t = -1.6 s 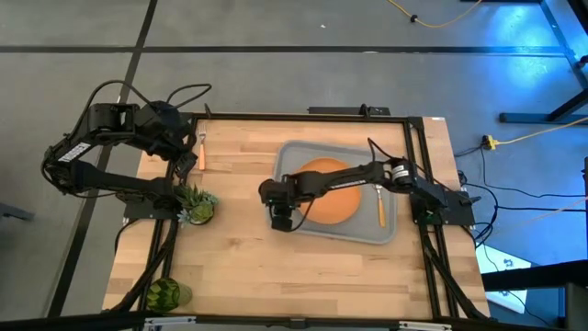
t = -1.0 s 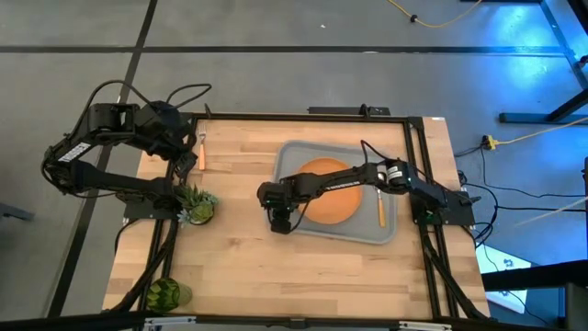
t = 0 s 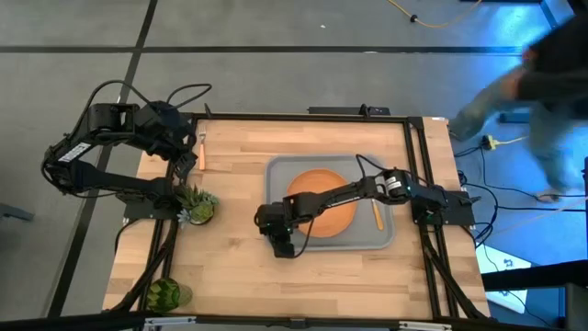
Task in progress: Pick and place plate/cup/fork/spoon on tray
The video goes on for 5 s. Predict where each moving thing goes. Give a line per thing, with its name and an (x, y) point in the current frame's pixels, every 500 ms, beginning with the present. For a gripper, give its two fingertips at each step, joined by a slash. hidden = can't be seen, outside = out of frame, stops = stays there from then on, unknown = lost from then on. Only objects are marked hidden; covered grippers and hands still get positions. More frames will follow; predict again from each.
gray tray: (329, 202) (329, 202) (329, 202) (329, 202) (329, 202) (329, 202) (332, 202) (335, 202) (323, 207) (313, 211) (313, 211)
orange plate: (320, 203) (320, 203) (320, 203) (320, 203) (320, 203) (320, 203) (323, 203) (326, 202) (314, 207) (305, 211) (304, 211)
orange-handled spoon: (374, 202) (374, 202) (374, 202) (374, 202) (374, 202) (374, 202) (377, 202) (380, 202) (369, 203) (361, 204) (359, 205)
robot's right gripper: (273, 241)/(273, 235) (273, 221)/(273, 215) (308, 200)/(309, 193) (368, 182)/(371, 177) (407, 196)/(412, 194) (397, 198)/(402, 196) (390, 197)/(395, 196) (391, 197)/(396, 196) (382, 200)/(387, 199) (366, 199)/(371, 199) (361, 184)/(366, 182)

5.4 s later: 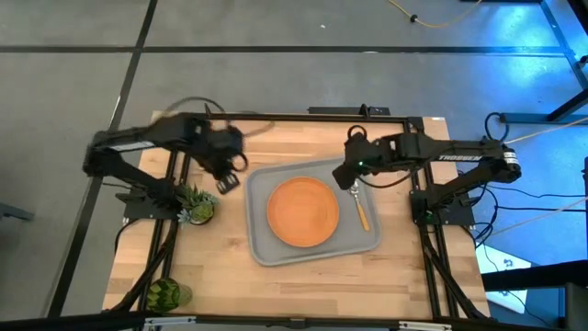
gray tray: (312, 211) (312, 211) (312, 211) (312, 211) (312, 211) (307, 207) (304, 204) stops
orange plate: (303, 211) (303, 211) (303, 211) (303, 211) (302, 211) (298, 207) (294, 204) stops
robot's left gripper: (230, 174)/(230, 174) (251, 190)/(251, 190) (254, 191)/(254, 191) (252, 187)/(252, 187) (251, 182)/(251, 182) (248, 171)/(248, 171) (251, 162)/(251, 162) (254, 172)/(254, 172) (251, 163)/(251, 163) (252, 156)/(252, 156) (255, 163)/(255, 163)

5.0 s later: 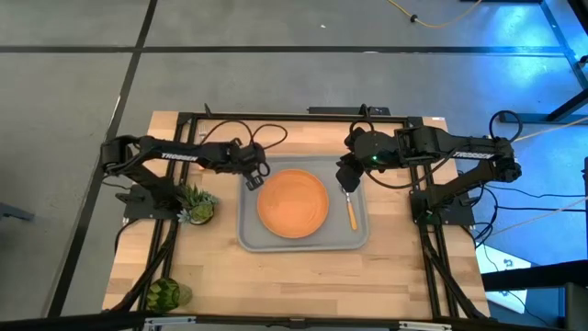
robot's left gripper: (255, 164)/(255, 164) (255, 169)/(255, 169) (256, 165)/(256, 165) (254, 163)/(254, 163) (229, 167)/(229, 167) (218, 161)/(218, 161) (210, 161)/(212, 161) (207, 159)/(211, 159) (219, 135)/(223, 135) (200, 135)/(204, 134) (200, 137)/(204, 137)

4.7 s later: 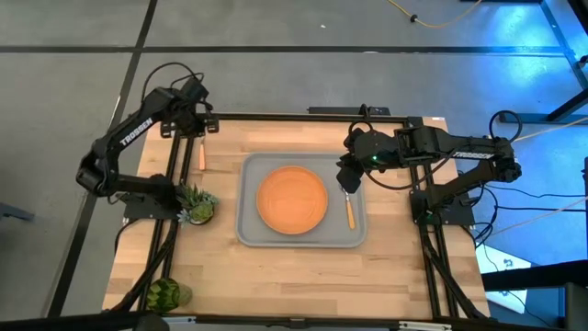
robot's left gripper: (197, 137)/(201, 136) (209, 138)/(213, 138) (233, 135)/(236, 135) (223, 140)/(227, 141) (217, 141)/(221, 142) (213, 136)/(217, 134) (209, 139)/(213, 137) (210, 144)/(212, 141) (205, 143)/(206, 139) (203, 140)/(203, 136) (211, 140)/(212, 136)

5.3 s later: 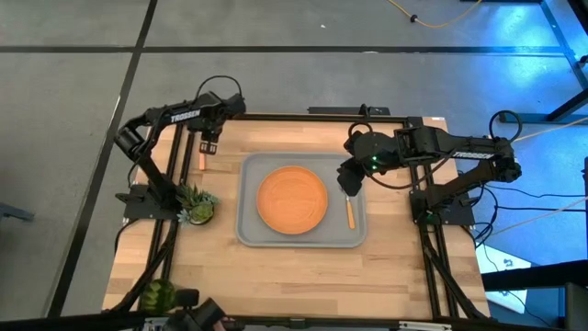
robot's left gripper: (207, 138)/(207, 134) (209, 142)/(210, 139) (204, 133)/(205, 129) (212, 139)/(213, 136) (205, 143)/(206, 140) (212, 146)/(213, 143) (238, 127)/(242, 128) (267, 131)/(269, 135) (270, 137)/(271, 141) (255, 154)/(255, 159) (227, 212)/(227, 216)

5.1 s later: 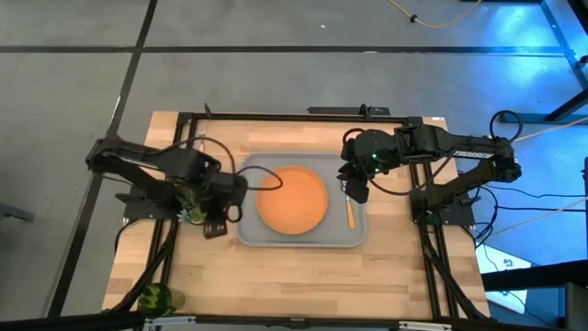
green translucent cup: (161, 300) (161, 300) (161, 300) (161, 300) (162, 299) (163, 299) (164, 299) (188, 287) (235, 218) (246, 185) (255, 160)
robot's left gripper: (221, 221)/(221, 226) (185, 247)/(185, 252) (171, 268)/(168, 273) (167, 284)/(165, 289) (166, 286)/(163, 292) (167, 282)/(165, 288) (172, 277)/(171, 279) (190, 266)/(189, 266) (227, 203)/(227, 203) (240, 151)/(240, 151) (251, 148)/(251, 148)

